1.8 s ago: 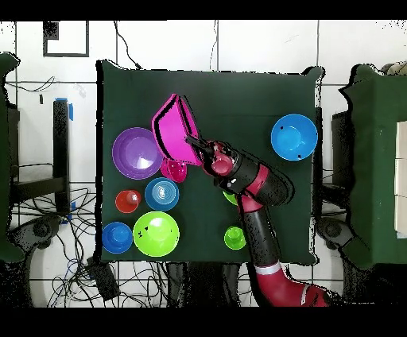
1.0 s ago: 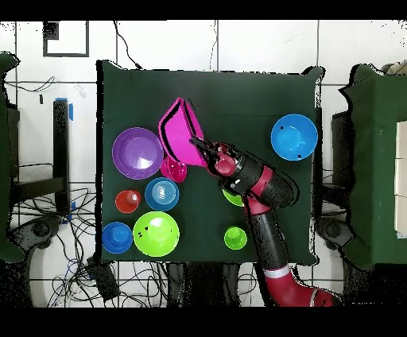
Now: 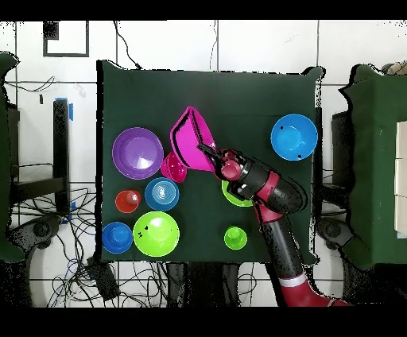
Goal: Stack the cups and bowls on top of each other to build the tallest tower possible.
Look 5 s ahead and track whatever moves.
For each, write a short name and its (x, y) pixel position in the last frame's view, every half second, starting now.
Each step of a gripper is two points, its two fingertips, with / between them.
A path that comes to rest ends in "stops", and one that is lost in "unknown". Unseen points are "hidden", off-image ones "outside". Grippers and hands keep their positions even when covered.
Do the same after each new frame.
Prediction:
large pink bowl: (193, 140) (195, 142) (191, 151) (187, 162) (183, 169) (183, 168) (182, 169) (185, 165) (188, 163) (192, 168) (192, 168)
gripper: (201, 146)/(201, 146) (205, 148)/(205, 148) (203, 155)/(203, 155) (193, 171)/(193, 171) (191, 175)/(191, 175) (191, 173)/(191, 173) (191, 174)/(191, 174) (187, 171)/(187, 171) (189, 171)/(189, 171) stops

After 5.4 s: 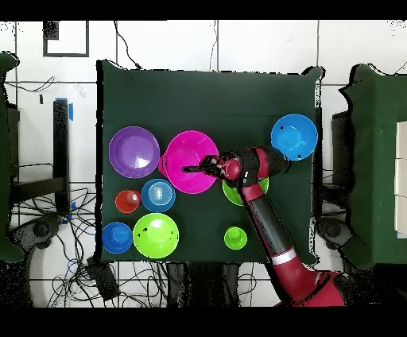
gripper: (192, 170)/(192, 170) (198, 151)/(198, 151) (225, 130)/(225, 130) (255, 127)/(255, 127) (255, 127)/(255, 127) (234, 123)/(234, 123) (219, 118)/(219, 118) (220, 121)/(220, 121) (213, 117)/(213, 117) (219, 121)/(219, 121) (207, 119)/(207, 119)

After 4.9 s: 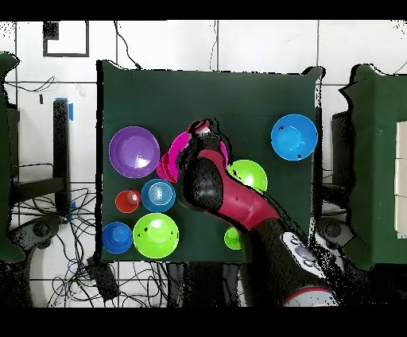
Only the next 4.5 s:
gripper: (211, 120)/(211, 120) (179, 121)/(179, 121) (173, 125)/(173, 125) (184, 141)/(184, 141) (200, 169)/(200, 169) (211, 172)/(211, 172) (213, 160)/(213, 160) (224, 159)/(224, 159) (208, 165)/(208, 165) (206, 165)/(206, 165)

